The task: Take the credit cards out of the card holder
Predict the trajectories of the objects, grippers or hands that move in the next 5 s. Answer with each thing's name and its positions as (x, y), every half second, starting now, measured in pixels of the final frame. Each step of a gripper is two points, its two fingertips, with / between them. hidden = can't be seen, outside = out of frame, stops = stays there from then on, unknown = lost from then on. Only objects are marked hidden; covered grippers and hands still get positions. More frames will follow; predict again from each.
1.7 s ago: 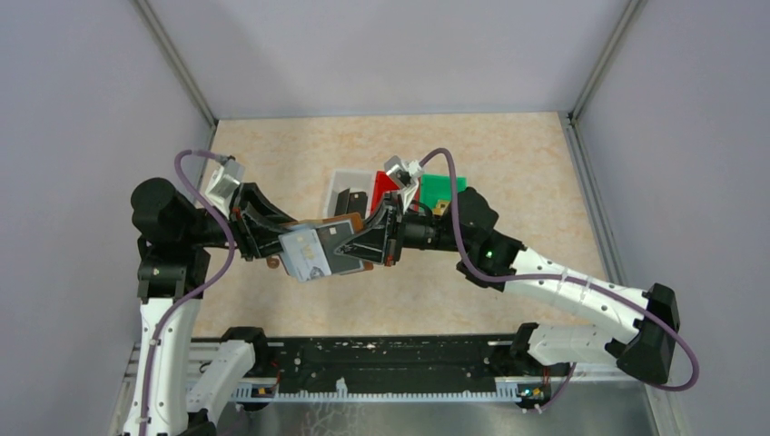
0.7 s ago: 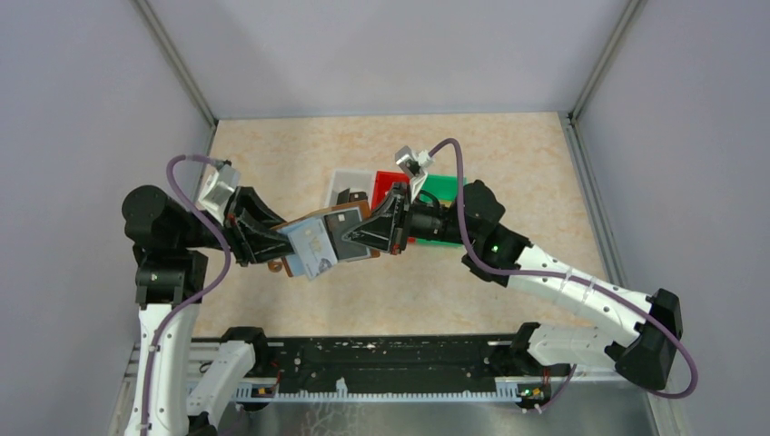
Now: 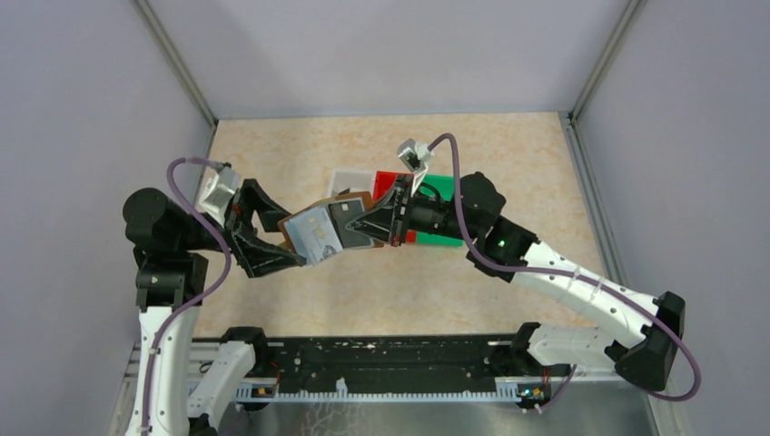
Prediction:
brown leather card holder: (330, 229) (329, 232) (327, 235) (327, 235) (329, 225) (329, 214) stops
silver credit card: (315, 234) (312, 238) (309, 242) (309, 241) (311, 231) (313, 221) (313, 222) (314, 225) (315, 223) (320, 221) (337, 217)
black credit card: (351, 224) (351, 231) (349, 234) (350, 231) (351, 220) (350, 207) stops
robot's left gripper: (310, 227)/(306, 258) (311, 238)/(311, 244) (309, 249)/(308, 254) (308, 252)/(308, 253) (309, 243)/(309, 245) (314, 221)/(315, 222) (314, 235)/(314, 236) stops
robot's right gripper: (347, 222)/(347, 222) (346, 233)/(346, 233) (342, 234)/(342, 234) (346, 234)/(346, 234) (356, 232)/(362, 213) (365, 202)/(370, 182) (340, 223)/(341, 212) (334, 232)/(334, 225) (325, 233)/(325, 228) (326, 230)/(326, 230) (342, 223)/(342, 223)

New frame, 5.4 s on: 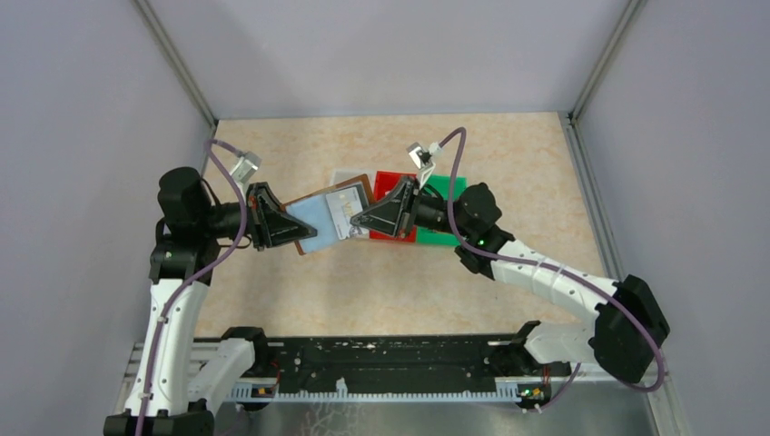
brown leather card holder: (333, 214) (332, 216) (329, 209) (325, 202) stops
silver credit card: (347, 213) (350, 214) (378, 205) (406, 195) (400, 199) (395, 203) (397, 207) (398, 208) (399, 208) hidden hidden
black credit card: (355, 207) (354, 207) (350, 201) (345, 194) (347, 195) (348, 195) (348, 197) (348, 197) (348, 195) stops
robot's left gripper: (316, 230)/(316, 230) (315, 232)/(315, 233) (314, 220)/(315, 221) (313, 217)/(313, 218) (314, 218)/(314, 219) (313, 218)/(313, 219) (313, 220)/(313, 221) (312, 220)/(312, 221) (312, 219)/(312, 220) (312, 218)/(312, 219) (310, 212)/(314, 233)
robot's right gripper: (352, 218)/(352, 218) (356, 220)/(356, 220) (384, 202)/(384, 202) (410, 199)/(410, 199) (393, 204)/(393, 204) (394, 195)/(394, 195) (397, 196)/(399, 196) (402, 178)/(416, 180) (395, 176)/(412, 170) (363, 220)/(366, 205) (356, 207)/(356, 207)

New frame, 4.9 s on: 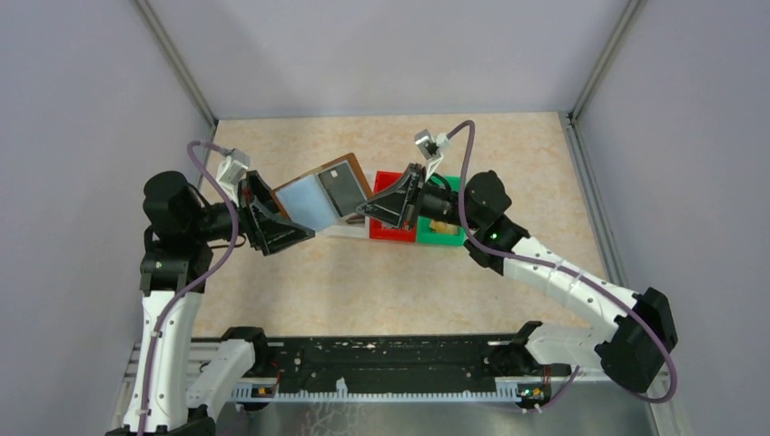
brown leather card holder: (322, 195) (328, 241) (317, 266) (308, 256) (312, 242) (314, 236) (322, 243) (338, 263) (339, 263) (339, 235) (338, 222)
black credit card: (343, 188) (341, 230) (324, 253) (314, 243) (315, 227) (315, 218) (313, 228) (321, 253) (320, 254) (323, 229) (323, 216)
robot's left gripper: (310, 212)/(314, 233) (309, 211)/(313, 236) (314, 230)/(313, 244) (313, 241)/(313, 241) (312, 217)/(312, 217) (310, 210)/(310, 210) (314, 218)/(315, 241) (318, 244)/(316, 255) (317, 251)/(317, 251) (319, 225)/(319, 225) (317, 213)/(317, 213)
robot's right gripper: (356, 207)/(356, 207) (362, 241)/(362, 241) (346, 258)/(346, 258) (332, 250)/(332, 245) (348, 235)/(351, 221) (331, 228)/(331, 225) (331, 231)/(331, 231) (339, 253)/(339, 253) (336, 252)/(337, 248) (357, 213)/(364, 200) (334, 239)/(339, 235)

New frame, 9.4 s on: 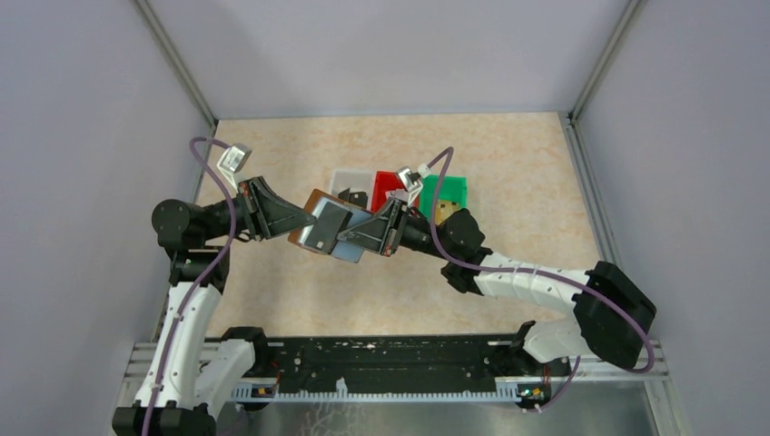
brown leather card holder: (333, 225) (332, 224) (332, 223) (331, 222) (334, 225) (334, 219) (326, 213) (328, 229) (331, 238) (334, 241) (326, 251)
black credit card: (327, 226) (327, 225) (326, 224) (326, 224) (335, 229) (350, 232) (386, 199) (355, 193) (352, 202) stops
robot's left gripper: (316, 218)/(316, 218) (315, 216)/(315, 216) (313, 214)/(313, 214) (313, 215)/(313, 215) (315, 216)/(315, 216) (313, 211)/(313, 211) (309, 208)/(309, 208) (302, 223)/(302, 223) (303, 234)/(303, 234) stops
robot's right gripper: (339, 234)/(339, 234) (342, 235)/(342, 235) (338, 234)/(336, 233) (336, 227)/(336, 227) (344, 232)/(344, 232) (356, 237)/(356, 237) (392, 204)/(392, 204) (362, 194)/(362, 194) (347, 199)/(360, 198) (362, 211)/(368, 194) (339, 267)/(340, 238)

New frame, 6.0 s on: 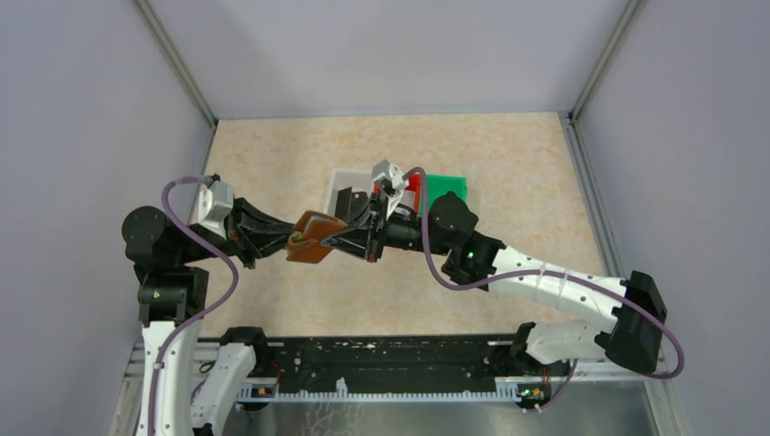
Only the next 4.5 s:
brown leather card holder: (315, 237) (324, 237) (345, 254) (369, 282) (375, 282) stops
robot's left gripper: (307, 234)/(307, 234) (304, 225)/(308, 238) (305, 223)/(317, 260) (299, 216)/(316, 243) (289, 208)/(309, 228) (269, 193)/(295, 201) (272, 209)/(298, 215) stops
robot's right gripper: (323, 235)/(323, 235) (322, 232)/(322, 232) (362, 251)/(362, 251) (378, 282)/(378, 282) (370, 270)/(397, 260) (433, 176)/(468, 179) (506, 198)/(540, 210) (518, 212)/(551, 226) (520, 210)/(553, 225) (508, 211)/(542, 221)

